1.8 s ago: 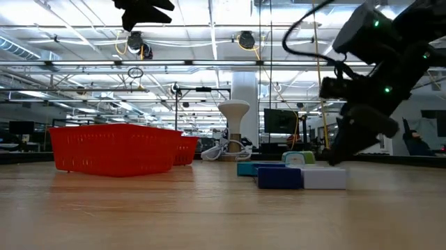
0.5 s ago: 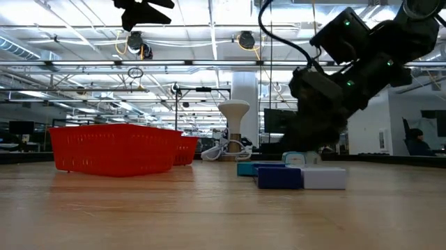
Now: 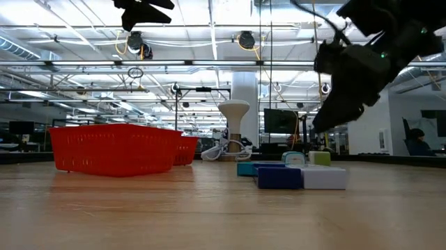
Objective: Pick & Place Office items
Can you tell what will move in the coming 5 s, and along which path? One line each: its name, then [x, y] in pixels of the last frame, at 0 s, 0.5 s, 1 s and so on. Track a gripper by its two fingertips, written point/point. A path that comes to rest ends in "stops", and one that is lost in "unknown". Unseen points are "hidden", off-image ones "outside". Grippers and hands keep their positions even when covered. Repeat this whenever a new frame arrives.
green and white pencil sharpener: [319, 159] [319, 159] [319, 159] [318, 159] [307, 146] [265, 69] [263, 64] [262, 60] [261, 57] [261, 59] [237, 53]
robot's left gripper: [172, 20]/[174, 8] [172, 19]/[174, 9] [173, 17]/[175, 5] [175, 12]/outside [175, 12]/outside [195, 32]/[199, 21] [235, 53]/[240, 37] [252, 62]/[261, 33] [255, 69]/[265, 40] [255, 64]/[261, 50] [242, 52]/[246, 41]
robot's right gripper: [314, 117]/[315, 125] [324, 134]/[324, 133] [325, 149]/[325, 147] [318, 158]/[317, 155] [307, 145]/[307, 144] [264, 72]/[266, 72] [260, 64]/[261, 61] [262, 65]/[263, 61] [261, 64]/[262, 59] [261, 65]/[262, 60] [262, 67]/[267, 64]

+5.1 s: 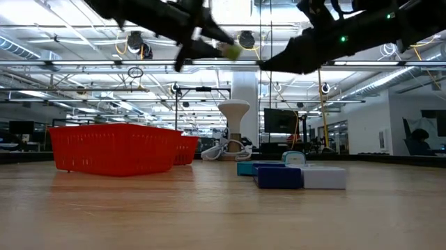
green and white pencil sharpener: [231, 51] [143, 93] hidden hidden hidden hidden hidden [152, 102] [155, 57] [160, 47] hidden
robot's left gripper: [227, 53]/[233, 43] [143, 94]/[151, 91] [143, 125]/[152, 125] [147, 144]/[156, 145] [148, 147]/[157, 147] [148, 147]/[157, 147] [148, 145]/[156, 146] [152, 99]/[160, 96] [152, 59]/[158, 53] [164, 30]/[164, 18] outside
robot's right gripper: [264, 66]/[271, 63] [267, 57]/[276, 58] [266, 61]/[273, 63] stops

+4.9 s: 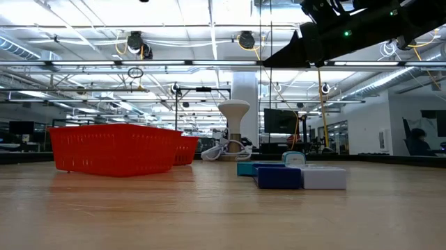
green and white pencil sharpener: hidden [157, 49] [150, 99] hidden hidden hidden hidden hidden hidden hidden hidden
light blue and white pencil sharpener: [294, 160] [294, 160] [294, 160] [294, 160] [294, 160] [294, 160] [294, 160] [294, 160] [293, 160] [289, 160] [284, 160]
robot's left gripper: outside [158, 50]/[160, 42] [150, 110]/[155, 109] [149, 144]/[154, 144] [150, 145]/[157, 145] [146, 151]/[152, 152] [142, 153]/[152, 154] [147, 139]/[158, 137] [165, 94]/[176, 86] [170, 89]/[182, 78] [172, 87]/[183, 77]
robot's right gripper: [267, 64]/[274, 65] [267, 64]/[274, 66] [267, 64]/[274, 65] [267, 64]/[274, 66] [267, 64]/[274, 65] [267, 64]/[274, 66] [266, 64]/[272, 66] [266, 63]/[271, 66] [284, 90]/[281, 106] [295, 142]/[296, 146] [288, 145]/[297, 147]

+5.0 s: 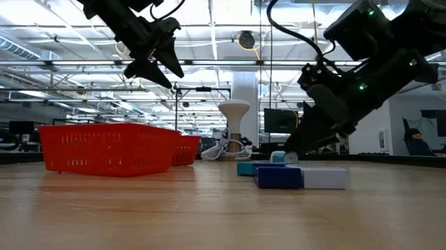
light blue and white pencil sharpener: [284, 160] [280, 160] [275, 127] [268, 67] [270, 62] [271, 60] [270, 51] [263, 56] [263, 55] [243, 59] [169, 77]
robot's left gripper: [172, 87]/[183, 77] [173, 86]/[184, 76] [178, 81]/[189, 69] [209, 66]/[220, 47] [259, 60]/[266, 32] [261, 66]/[267, 43] [262, 64]/[267, 43] [262, 62]/[268, 35] [262, 60]/[267, 38] [259, 46]/[260, 31] [181, 71]/[187, 64]
robot's right gripper: [287, 146]/[296, 149] [283, 164]/[292, 163] [275, 128]/[278, 128] [269, 66]/[271, 64] [269, 62]/[270, 58] [271, 61]/[272, 58] [270, 51]/[272, 48] [263, 57]/[265, 54] [263, 55]/[265, 53] [262, 53]/[266, 52] [276, 39]/[280, 47]

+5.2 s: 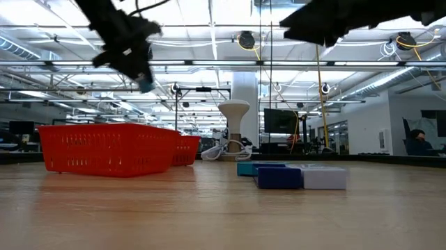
light blue and white pencil sharpener: [144, 83] [126, 104] [125, 119] hidden hidden hidden hidden hidden hidden hidden hidden
robot's left gripper: [146, 85]/[154, 81] [128, 105]/[136, 104] [127, 127]/[135, 129] [135, 138]/[144, 139] [135, 138]/[145, 139] [136, 153]/[145, 155] [137, 150]/[152, 152] [155, 102]/[170, 95] [174, 28]/[178, 12] [166, 23]/outside [127, 14]/outside
robot's right gripper: [282, 24]/[285, 35] [290, 19]/[292, 30] [290, 18]/[292, 30] [290, 19]/[292, 30] [290, 19]/[292, 31] [290, 20]/[292, 31] [290, 20]/[292, 31] [290, 20]/[292, 31] [294, 35]/[296, 50] [277, 42]/[270, 59] [265, 143]/[268, 142]

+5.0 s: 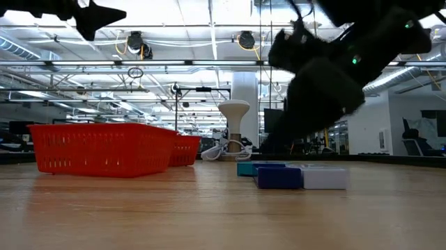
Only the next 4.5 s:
teal box: [259, 169] [263, 168] [265, 137] [256, 77] [239, 47] [241, 46] [241, 51] [217, 48] [153, 62] [93, 113]
robot's left gripper: [127, 14]/outside [127, 19]/outside [127, 18]/outside [155, 31]/[152, 2] [190, 65]/[197, 38] [233, 55]/[244, 29] [241, 51]/[245, 41] [217, 40]/[219, 34] [156, 54]/[157, 49] [100, 100]/[100, 95]
robot's right gripper: [265, 143]/[268, 142] [281, 170]/[286, 167] [279, 134]/[281, 132] [262, 88]/[260, 81] [246, 57]/[246, 50] [247, 55]/[248, 48] [249, 57]/[250, 49] [253, 49]/[258, 44] [286, 33]/[289, 35] [296, 22]/[300, 30]

